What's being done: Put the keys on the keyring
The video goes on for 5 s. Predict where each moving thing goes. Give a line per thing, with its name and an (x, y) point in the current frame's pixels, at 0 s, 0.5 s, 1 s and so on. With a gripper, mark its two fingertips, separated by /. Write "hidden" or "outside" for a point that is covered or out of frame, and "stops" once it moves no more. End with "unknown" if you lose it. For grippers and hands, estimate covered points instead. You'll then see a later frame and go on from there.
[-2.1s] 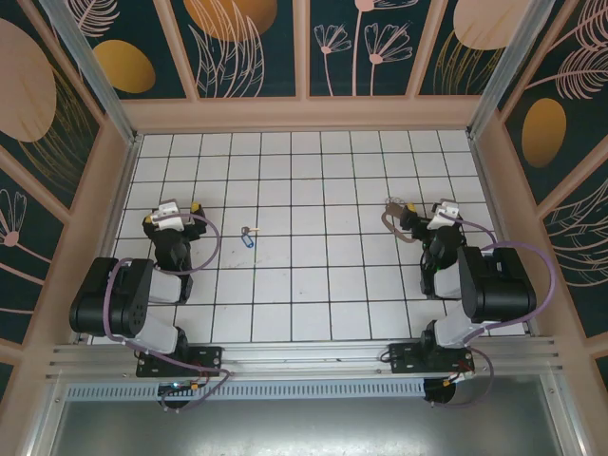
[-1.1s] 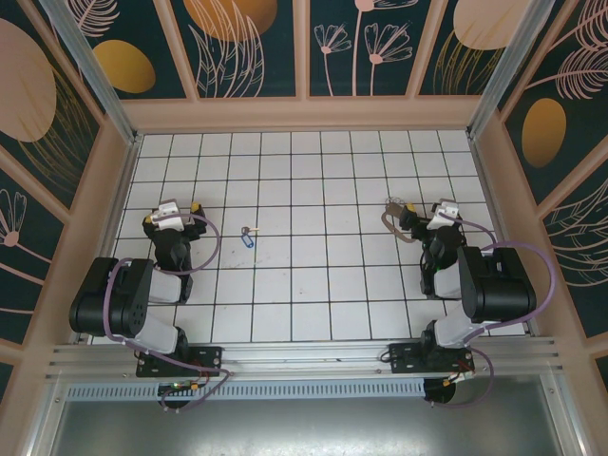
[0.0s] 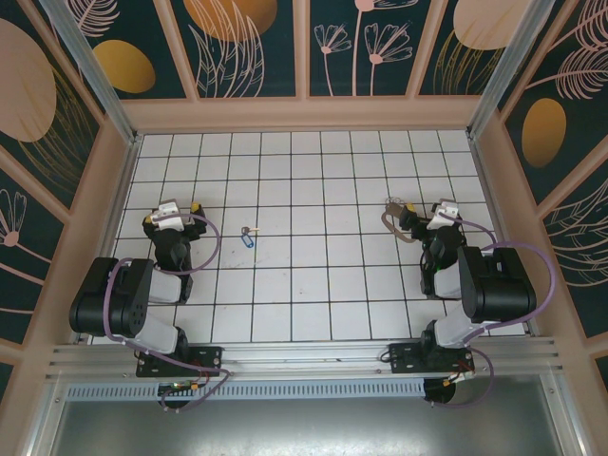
metal keyring holder with rings: (404, 221) (404, 221) (404, 221) (404, 221) (404, 221) (404, 221) (404, 221) (403, 223) (390, 229) (363, 238) (343, 245)
robot's left gripper: (157, 212)/(191, 205) (157, 213)/(191, 205) (157, 213)/(191, 205) (155, 208)/(190, 200) (156, 184)/(190, 175) (238, 194)/(266, 196) (275, 210)/(300, 218) (280, 211)/(304, 222) (282, 213)/(306, 224) (278, 214)/(302, 225) (275, 225)/(300, 235)
robot's right gripper: (412, 204)/(444, 209) (412, 204)/(444, 209) (413, 204)/(445, 209) (422, 200)/(456, 207) (416, 177)/(450, 186) (407, 183)/(438, 190) (409, 192)/(437, 200) (394, 204)/(417, 208) (387, 216)/(410, 219) (337, 232)/(358, 231) (350, 236)/(371, 236)

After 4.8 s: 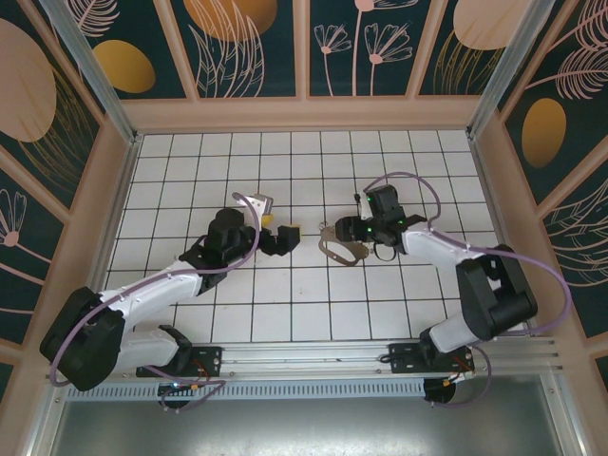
metal keyring holder with rings: (343, 244) (343, 245) (343, 245) (343, 245) (343, 245) (343, 245) (343, 245) (341, 245) (341, 245) (330, 243) (317, 249)
robot's left gripper: (273, 217)/(299, 228) (277, 228)/(302, 237) (277, 229)/(302, 239) (277, 229)/(302, 239) (278, 229)/(303, 240) (279, 228)/(304, 240) (280, 228)/(305, 240) (281, 228)/(305, 240) (282, 229)/(304, 239) (284, 228)/(303, 237) (280, 219)/(294, 228)
robot's right gripper: (340, 230)/(361, 228) (349, 238)/(370, 239) (337, 253)/(358, 253) (343, 245)/(365, 243) (365, 244)/(383, 245) (361, 257)/(378, 258) (359, 259)/(371, 258) (360, 256)/(368, 256) (363, 256)/(366, 256) (357, 256)/(358, 255) (323, 247)/(323, 247)

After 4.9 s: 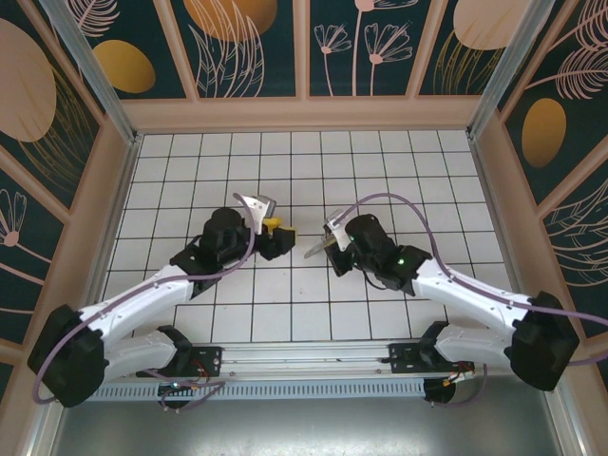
metal keyring holder with rings: (321, 245) (300, 267) (307, 287) (308, 283) (309, 280) (310, 276) (308, 277) (307, 278) (306, 279) (301, 279) (301, 286)
robot's left gripper: (282, 222)/(297, 230) (278, 229)/(286, 240) (285, 251)/(287, 269) (302, 258)/(304, 268) (308, 263)/(308, 265) (307, 261)/(307, 261) (302, 256)/(302, 256) (299, 262)/(299, 262) (299, 263)/(299, 263) (290, 255)/(293, 269) (294, 262)/(297, 275)
robot's right gripper: (328, 247)/(328, 246) (305, 254)/(305, 253) (307, 262)/(307, 262) (309, 265)/(309, 265) (310, 264)/(310, 264) (314, 266)/(316, 254) (312, 270)/(315, 261) (305, 263)/(309, 254) (305, 261)/(305, 261) (309, 268)/(309, 268) (305, 273)/(305, 273)

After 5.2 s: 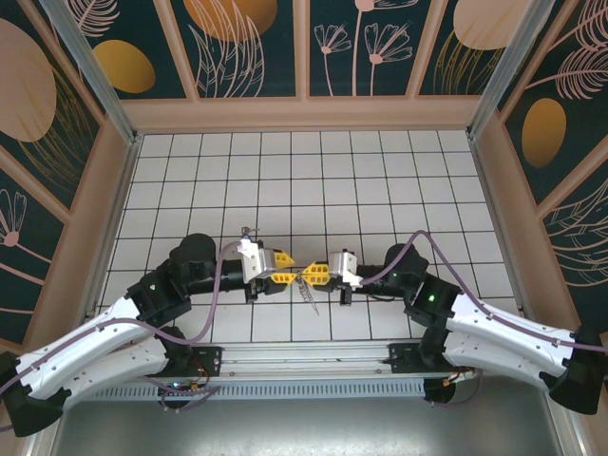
metal keyring holder with rings: (305, 289) (301, 285) (296, 283) (301, 282) (275, 269) (234, 259) (214, 254) (213, 253) (216, 253) (237, 253) (241, 257)
key with blue tag: (248, 237) (248, 237) (248, 237) (248, 237) (248, 237) (248, 237) (248, 237) (250, 237) (266, 243) (302, 256) (305, 256)
robot's left gripper: (295, 264)/(297, 274) (299, 270)/(299, 272) (293, 268)/(293, 268) (293, 266)/(293, 266) (268, 252)/(268, 252) (224, 242)/(224, 242) (198, 241)/(198, 241) (193, 241)/(193, 241) (196, 240)/(196, 240) (225, 240)/(225, 240) (236, 243)/(236, 243)
robot's right gripper: (303, 275)/(303, 275) (303, 275)/(303, 275) (305, 277)/(307, 265) (309, 269)/(311, 259) (305, 206)/(317, 191) (267, 201)/(278, 192) (245, 221)/(253, 214) (239, 231)/(247, 223) (258, 236)/(263, 230) (299, 247)/(305, 241) (306, 241)/(311, 238)

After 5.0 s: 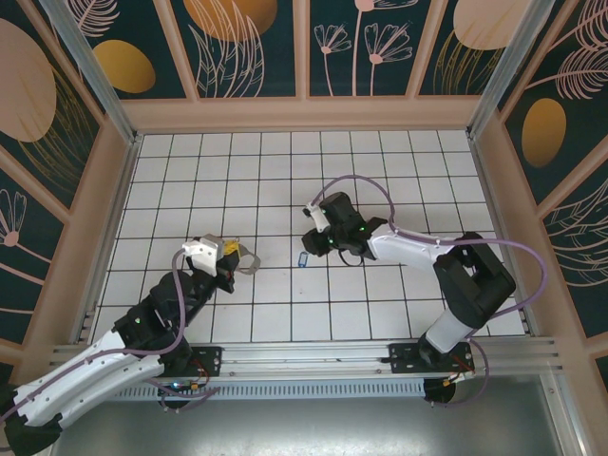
metal keyring holder with rings: (241, 257) (244, 261) (248, 260) (248, 260) (248, 260) (247, 260) (248, 260) (250, 259) (272, 271) (270, 271) (267, 269)
key with blue tag: (305, 256) (305, 256) (305, 256) hidden hidden hidden hidden hidden (330, 256) stops
robot's left gripper: (236, 243)/(236, 243) (239, 245)/(239, 245) (239, 245)/(239, 245) (239, 245)/(239, 245) (238, 245)/(238, 245) (237, 245)/(237, 245) (237, 245)/(237, 245) (243, 247)/(243, 247) (263, 256)/(263, 256) stops
robot's right gripper: (306, 241)/(312, 238) (304, 256)/(309, 255) (303, 260)/(311, 259) (301, 253)/(308, 251) (295, 243)/(303, 242) (282, 241)/(293, 235) (303, 248)/(314, 241) (328, 257)/(341, 252) (330, 254)/(340, 252) (327, 258)/(335, 257) (327, 254)/(335, 254)

